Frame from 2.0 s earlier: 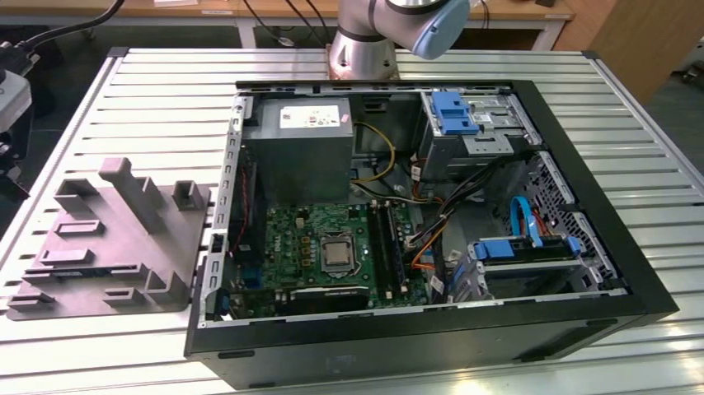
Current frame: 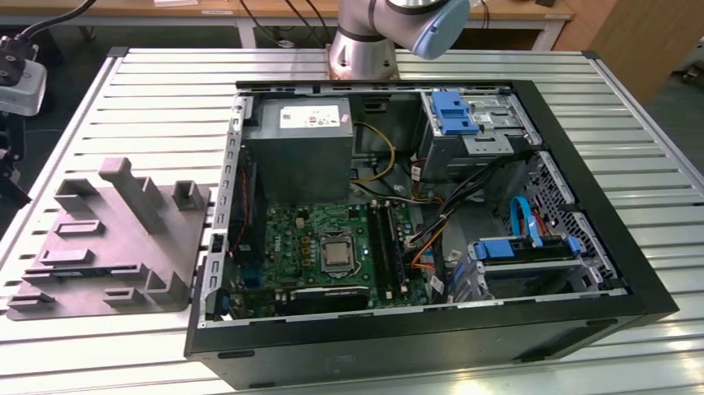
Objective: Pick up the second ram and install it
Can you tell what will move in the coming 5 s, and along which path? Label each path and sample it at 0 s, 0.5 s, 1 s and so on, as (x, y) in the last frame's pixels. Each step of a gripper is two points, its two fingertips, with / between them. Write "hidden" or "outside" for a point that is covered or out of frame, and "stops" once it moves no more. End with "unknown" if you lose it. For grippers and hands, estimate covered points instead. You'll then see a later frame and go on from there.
gripper: (28, 213)/(28, 213) (28, 216)/(28, 216) (29, 218)/(29, 219) (30, 221)/(30, 221) (33, 226)/(33, 226) (36, 231)/(36, 231) (40, 236)/(39, 236) (43, 241)/(43, 241) (46, 245)/(46, 245) stops

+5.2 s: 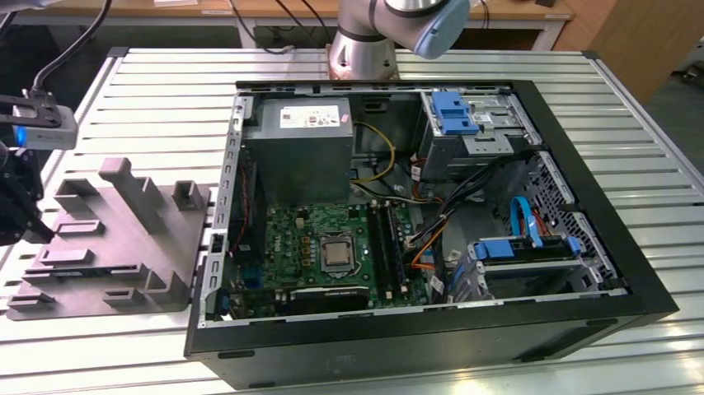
gripper: (52, 248)/(52, 248) (55, 251)/(55, 251) (57, 253)/(56, 253) (60, 256)/(60, 256) (62, 260)/(62, 260) (65, 264)/(65, 264) (69, 267)/(69, 267) (71, 269)/(71, 269) (71, 269)/(71, 269) (74, 263)/(69, 275) (76, 258)/(66, 281)

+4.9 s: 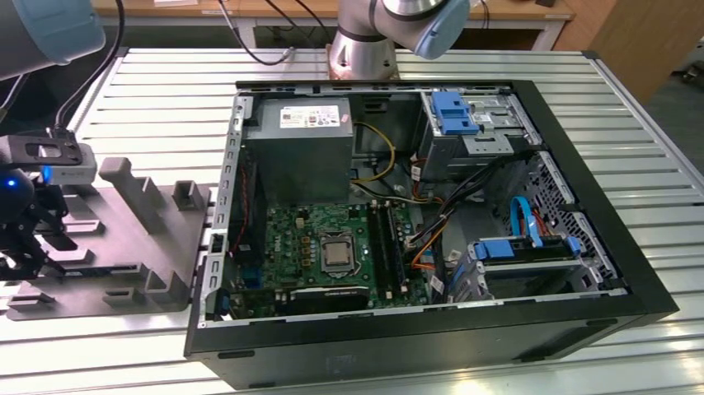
gripper: (76, 258)/(66, 281) (78, 259)/(68, 282) (80, 261)/(70, 284) (83, 264)/(74, 286) (86, 266)/(77, 288) (86, 266)/(78, 289) (86, 266)/(78, 289) (85, 271)/(80, 284) stops

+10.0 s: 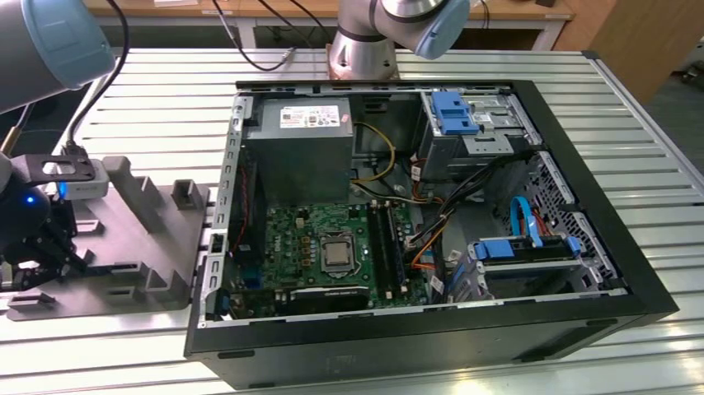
black RAM stick: (83, 271) (82, 271) (80, 270) (79, 269) (78, 268) (76, 267) (75, 266) (73, 265) (72, 263) stops
gripper: (86, 277)/(85, 278) (86, 277)/(85, 278) (84, 275)/(83, 276) (83, 275)/(82, 276) (81, 274)/(81, 275) (80, 272)/(79, 273) (79, 272)/(78, 273) (77, 271)/(77, 272) (76, 269)/(75, 270) stops

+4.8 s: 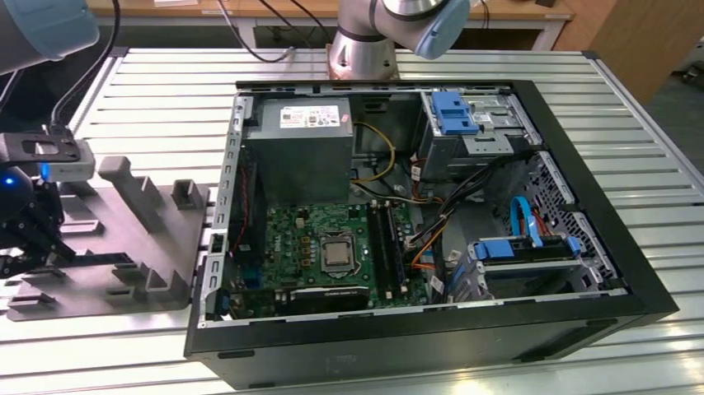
black RAM stick: (69, 261) (67, 259) (65, 256) (63, 254) (59, 251) (56, 248) (52, 244) (48, 238) (43, 233) (39, 227) (33, 221)
gripper: (73, 267)/(73, 268) (71, 265)/(71, 266) (69, 263)/(68, 264) (66, 260)/(65, 261) (63, 258)/(63, 259) (59, 254)/(59, 255) (55, 250)/(54, 251) (50, 244)/(50, 246) (46, 239)/(45, 240) (40, 233)/(40, 234) (35, 229)/(35, 230)

